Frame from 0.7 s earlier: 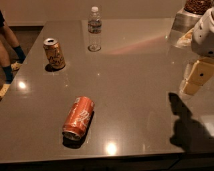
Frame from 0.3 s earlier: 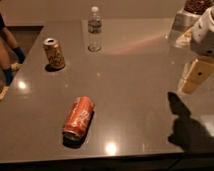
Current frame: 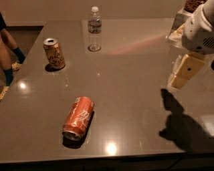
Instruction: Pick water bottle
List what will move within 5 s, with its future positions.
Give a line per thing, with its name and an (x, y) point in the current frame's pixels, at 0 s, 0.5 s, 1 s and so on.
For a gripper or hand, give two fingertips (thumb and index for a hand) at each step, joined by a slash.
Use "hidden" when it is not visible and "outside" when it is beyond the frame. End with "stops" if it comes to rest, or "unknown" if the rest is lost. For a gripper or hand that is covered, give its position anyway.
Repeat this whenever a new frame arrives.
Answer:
clear plastic water bottle: (95, 29) (95, 29) (95, 29) (95, 29) (95, 29) (95, 29) (94, 29) (94, 29) (93, 29) (93, 24) (93, 20)
robot gripper: (171, 89)/(168, 39) (145, 75)/(151, 32) (124, 63)/(136, 27) (108, 52)/(124, 22) (99, 39)/(115, 16) (92, 35)/(109, 16) (88, 32)/(103, 17) (87, 30)/(99, 19) (86, 28)/(95, 21) (86, 23)/(95, 16) (86, 18)/(95, 12)
human hand: outside outside outside (1, 13)/(5, 12) (3, 13)/(7, 16) outside outside outside (3, 15)/(6, 14) (7, 14)/(9, 16) (4, 15)/(7, 15)

